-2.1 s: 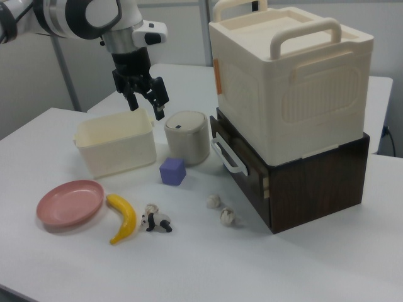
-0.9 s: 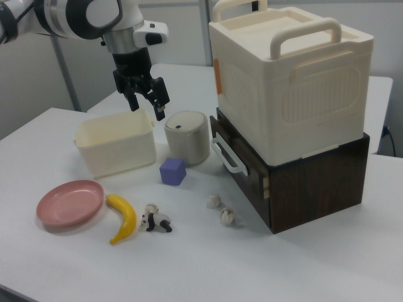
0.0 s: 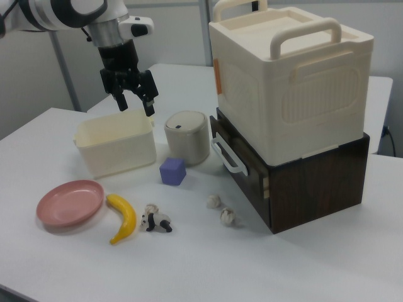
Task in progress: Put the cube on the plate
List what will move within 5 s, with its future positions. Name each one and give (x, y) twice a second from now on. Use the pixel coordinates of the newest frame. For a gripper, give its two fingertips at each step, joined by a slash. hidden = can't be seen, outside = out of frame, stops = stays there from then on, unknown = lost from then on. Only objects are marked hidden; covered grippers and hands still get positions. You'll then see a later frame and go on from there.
gripper: (150, 115)/(126, 110) (144, 118)/(116, 116) (141, 122)/(112, 119) (140, 133)/(112, 130) (146, 143)/(118, 143) (163, 154)/(138, 154) (175, 162)/(154, 162) (176, 166)/(157, 166) (173, 167)/(154, 167) (179, 169)/(162, 168) (182, 172)/(169, 172)

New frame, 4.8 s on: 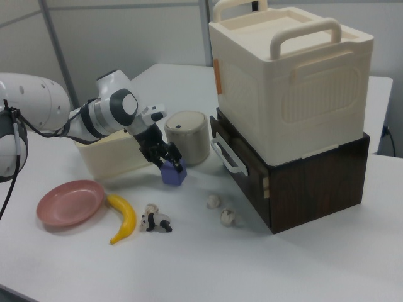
purple cube: (173, 172) (176, 172) (159, 170) (131, 168) (96, 178) (63, 188) (62, 196) (61, 205) stops
gripper: (181, 171)/(165, 171) (181, 171)/(171, 171) (178, 168)/(168, 168) (133, 166)/(123, 168) (92, 178)/(80, 182) (70, 183)/(55, 189) (70, 179)/(51, 187) (84, 151)/(68, 154) (109, 119)/(93, 114) (135, 106)/(114, 96) (151, 100)/(127, 91)

